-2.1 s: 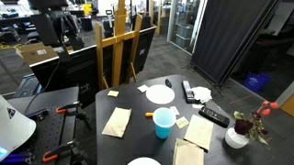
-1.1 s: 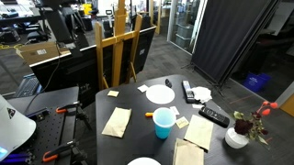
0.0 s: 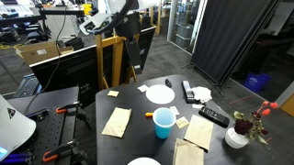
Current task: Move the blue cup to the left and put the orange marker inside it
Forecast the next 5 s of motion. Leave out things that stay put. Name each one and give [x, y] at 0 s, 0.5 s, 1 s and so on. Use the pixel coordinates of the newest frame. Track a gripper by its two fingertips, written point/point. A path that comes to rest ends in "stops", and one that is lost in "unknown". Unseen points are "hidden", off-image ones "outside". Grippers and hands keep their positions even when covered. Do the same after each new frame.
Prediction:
gripper: [140, 73]/[137, 61] [151, 86]/[146, 73] [152, 97]/[147, 84] [154, 103]/[148, 90] [159, 107]/[152, 94] [163, 109]/[156, 96] [163, 109]/[156, 97] [165, 111]/[157, 98] [167, 117]/[159, 104] [166, 121]/[160, 109] [163, 119]/[161, 116]

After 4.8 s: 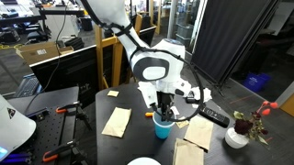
blue plastic cup: [164, 123] [165, 122] [161, 112] [157, 102] [152, 93] [146, 89] [139, 90] [137, 93] stops
gripper: [164, 121]/[160, 113] [163, 117]/[163, 117] [163, 113]/[163, 112] [157, 99]/[157, 98] [149, 90]/[149, 90] [143, 85]/[143, 85] [137, 87]/[136, 86] [134, 90]/[133, 90] [134, 91]/[133, 91] [138, 91]/[132, 87] [139, 85]/[130, 79]

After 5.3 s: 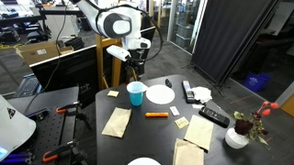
gripper: [139, 80]/[129, 74] [149, 75]/[140, 68] [164, 80]/[156, 70] [161, 91]/[156, 79] [155, 101]/[153, 89] [155, 108]/[154, 95] [158, 114]/[157, 100] [161, 117]/[160, 103] [163, 119]/[162, 105] [162, 120]/[161, 107] [161, 120]/[161, 111]

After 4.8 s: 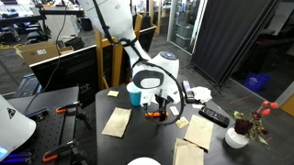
orange marker: [157, 115] [157, 115] [155, 109] [151, 101] [148, 92] [150, 83] [152, 79] [150, 81] [149, 82] [150, 78] [152, 73]
gripper: [162, 121]/[161, 109] [161, 118]/[161, 114] [160, 116]/[160, 113] [156, 105]/[156, 103] [154, 94]/[153, 92] [155, 84]/[154, 82] [157, 80]/[156, 78] [156, 81]/[154, 79] [153, 83]/[150, 81] [156, 78]/[153, 76] [157, 72]/[154, 70]

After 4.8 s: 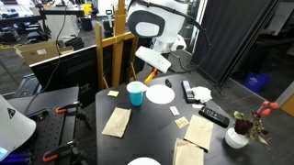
orange marker: [152, 75] [151, 70] [150, 65] [145, 62] [140, 59] [136, 58] [133, 60] [132, 63] [131, 67] [132, 70] [133, 72]
gripper: [156, 74]/[153, 72] [156, 69]/[153, 67] [153, 63]/[150, 62] [147, 59]/[143, 59] [140, 55]/[137, 56] [137, 55]/[134, 56] [133, 57]/[130, 58] [133, 59]/[130, 59] [132, 62]/[128, 63] [131, 68]/[128, 69] [135, 67]/[132, 68]

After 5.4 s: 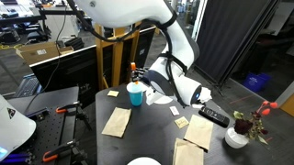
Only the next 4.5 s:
orange marker: [135, 74] [135, 78] [135, 82] [135, 85] [135, 89] [135, 95] stops
gripper: [135, 71]/[132, 72] [135, 73]/[133, 74] [135, 78]/[132, 79] [135, 82]/[131, 84] [139, 81]/[128, 85] [140, 79]/[128, 84] [140, 71]/[127, 77] [140, 60]/[127, 66] [141, 51]/[127, 56] [142, 50]/[127, 54]

